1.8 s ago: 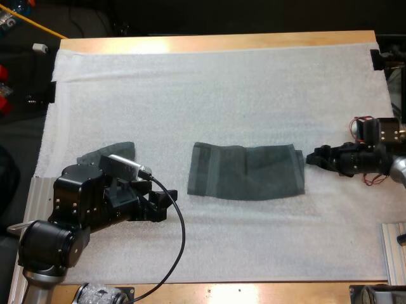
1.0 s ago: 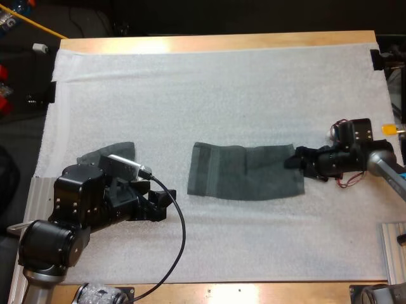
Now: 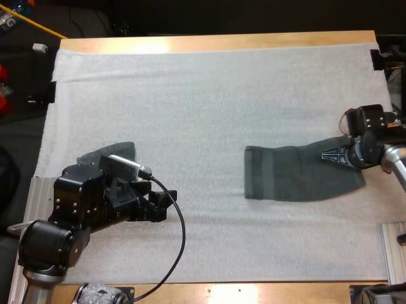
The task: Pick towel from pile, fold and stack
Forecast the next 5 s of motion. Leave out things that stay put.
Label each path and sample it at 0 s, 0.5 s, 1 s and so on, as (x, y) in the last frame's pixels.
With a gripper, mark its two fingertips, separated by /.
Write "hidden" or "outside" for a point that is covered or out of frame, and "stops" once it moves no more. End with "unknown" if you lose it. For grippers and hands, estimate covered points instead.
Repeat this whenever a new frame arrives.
dark gray towel: (303, 172) (311, 175) (292, 175) stops
robot's left gripper: (154, 186)/(177, 189) (153, 190)/(176, 194) (154, 191)/(177, 195) (154, 191)/(177, 195) (154, 191)/(177, 195) (154, 191)/(177, 195) (157, 192)/(179, 197) (161, 192)/(184, 199) (188, 167)/(209, 172) (241, 170)/(261, 171) (249, 174)/(269, 171)
robot's right gripper: (360, 157)/(361, 156) (349, 159)/(349, 159) (281, 166)/(281, 165) (270, 165)/(272, 165) (240, 173)/(262, 171) (253, 167)/(277, 160) (286, 160)/(315, 150) (312, 176)/(344, 166) (308, 185)/(338, 174) stops

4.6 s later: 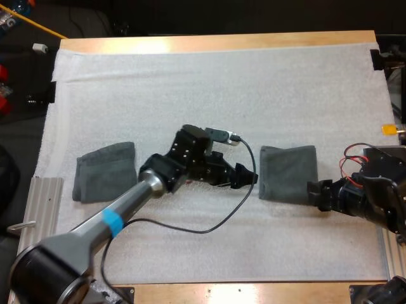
dark gray towel: (289, 175) (289, 175) (289, 175) (289, 175) (289, 175) (290, 175) (291, 175) (291, 175) (246, 164) (174, 156) (123, 157)
robot's left gripper: (244, 173)/(264, 174) (249, 173)/(270, 170) (247, 182)/(268, 174) (257, 184)/(280, 175) (265, 186)/(287, 175) (275, 187)/(298, 175) (281, 189)/(299, 180) (289, 186)/(290, 186) (253, 167)/(254, 167) (164, 151)/(165, 151) (116, 149)/(118, 149)

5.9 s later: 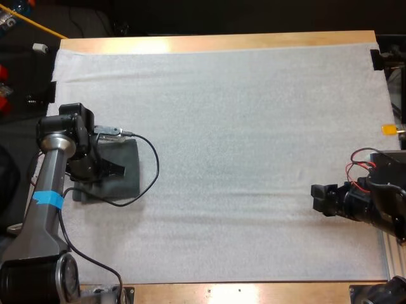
robot's left gripper: (90, 173)/(103, 172) (85, 171)/(110, 168) (102, 176)/(125, 171) (104, 175)/(127, 171) (99, 143)/(122, 138) (106, 153)/(127, 148) (91, 132)/(115, 126) (96, 129)/(123, 126) (97, 137)/(125, 135) (86, 144)/(116, 143) (67, 169)/(100, 169)
robot's right gripper: (313, 191)/(344, 179) (302, 193)/(330, 179) (283, 190)/(305, 172) (282, 190)/(303, 173) (281, 189)/(302, 171) (281, 188)/(302, 171) (281, 188)/(302, 171) (280, 154)/(305, 142) (357, 119)/(387, 118) (400, 132)/outside (403, 183)/outside

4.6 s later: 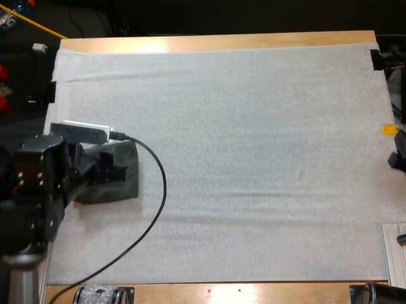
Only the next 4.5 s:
robot's left gripper: (83, 146)/(113, 145) (64, 181)/(97, 180) (60, 238)/(93, 239) (72, 265)/(103, 266) (68, 244)/(100, 245) (79, 216)/(109, 217) (86, 215)/(115, 216) stops
robot's right gripper: (402, 139)/outside (402, 195)/outside (386, 251)/outside (383, 262)/outside (385, 245)/outside (382, 216)/outside (375, 215)/outside stops

